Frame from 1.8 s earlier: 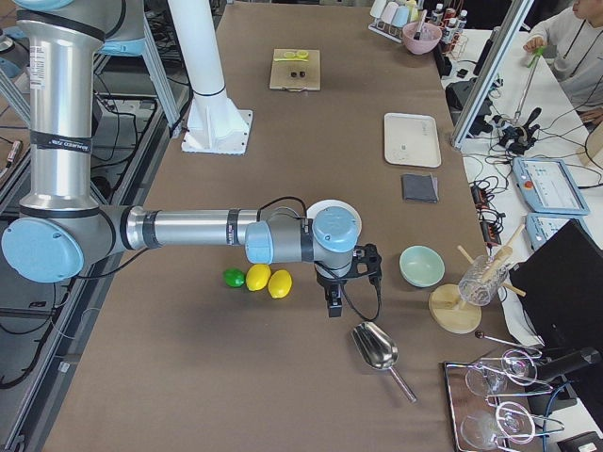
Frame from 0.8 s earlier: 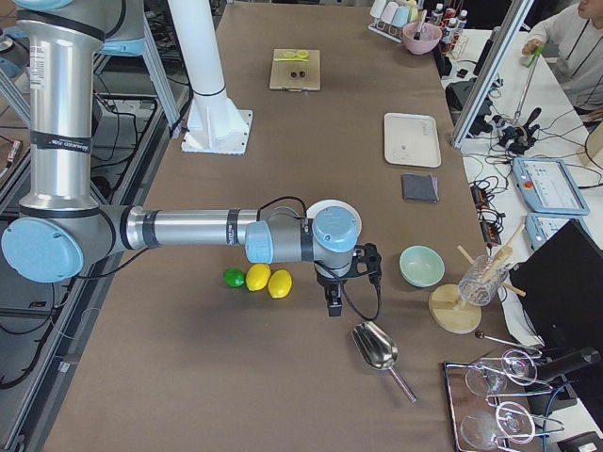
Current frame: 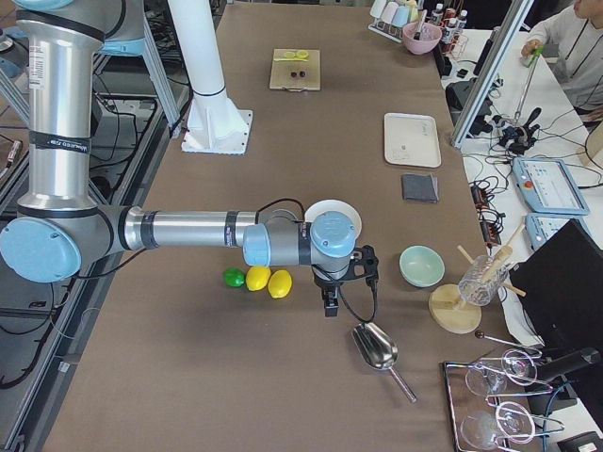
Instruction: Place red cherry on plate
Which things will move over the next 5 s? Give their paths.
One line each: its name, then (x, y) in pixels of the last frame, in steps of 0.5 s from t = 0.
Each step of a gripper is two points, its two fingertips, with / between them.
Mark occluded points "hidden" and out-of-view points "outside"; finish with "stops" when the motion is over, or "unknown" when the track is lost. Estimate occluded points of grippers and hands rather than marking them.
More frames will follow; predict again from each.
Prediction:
right gripper: (331, 316)/(331, 310) (330, 316)/(330, 310) (328, 316)/(328, 310) (329, 311)/(329, 304) (332, 300)/(331, 294) (337, 288)/(334, 283) (343, 275)/(340, 271) (349, 265)/(345, 260) stops

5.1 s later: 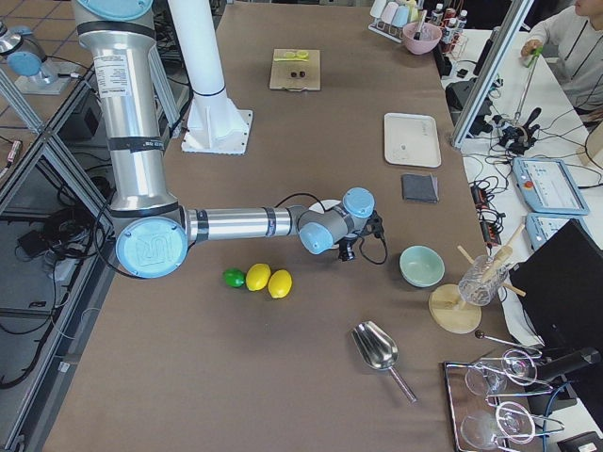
white round plate: (333, 220) (330, 196) (326, 172) (322, 150) (311, 135) stops
dark red cherry: (302, 74) (302, 74) (302, 74) (302, 74) (302, 74) (302, 74) (302, 74) (302, 74) (302, 77) (302, 80) (303, 90)
dark red cherry: (293, 74) (293, 74) (293, 74) (293, 74) (293, 74) (293, 74) (293, 74) (293, 74) (293, 79) (293, 84) (294, 96)
right gripper: (348, 260)/(344, 255) (342, 230)/(338, 226) (337, 200)/(333, 196) (329, 173)/(325, 170) (313, 154)/(309, 151) (310, 150)/(306, 147) (308, 148)/(304, 145) (313, 150)/(309, 147) (314, 153)/(311, 151) (315, 157)/(311, 154) (316, 164)/(313, 161)
left gripper: outside outside outside (326, 27)/(326, 24) (315, 51)/(315, 48) (308, 64)/(308, 61) (302, 76)/(302, 72) (302, 76)/(302, 73) (302, 78)/(302, 75) (302, 81)/(302, 78) (303, 91)/(303, 88)

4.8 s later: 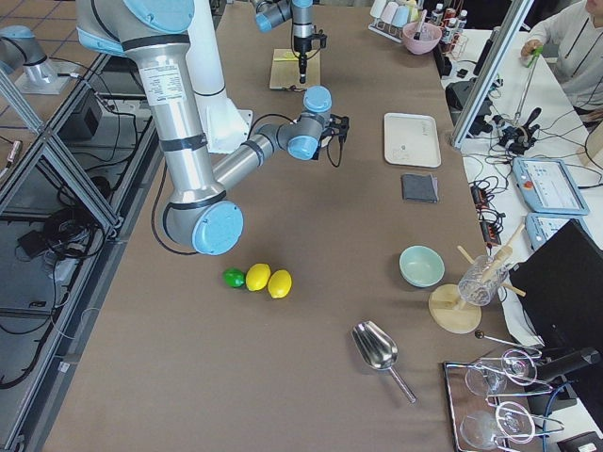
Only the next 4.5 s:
dark red cherry: (302, 82) (304, 104) hidden hidden hidden (314, 132) stops
dark red cherry: (293, 88) (295, 112) hidden hidden hidden (304, 133) stops
right gripper: (316, 159)/(312, 156) (318, 173)/(315, 170) (318, 181)/(316, 177) (319, 197)/(317, 193) (321, 224)/(319, 220) (323, 251)/(321, 246) (319, 272)/(318, 266) (322, 283)/(321, 277) (330, 287)/(329, 281) (336, 285)/(336, 280)
left gripper: (302, 83)/(302, 80) (304, 105)/(304, 103) (307, 119)/(307, 116) (316, 107)/(316, 103) (329, 74)/(329, 71) (342, 42)/(342, 39) (345, 17)/(345, 14) outside outside outside

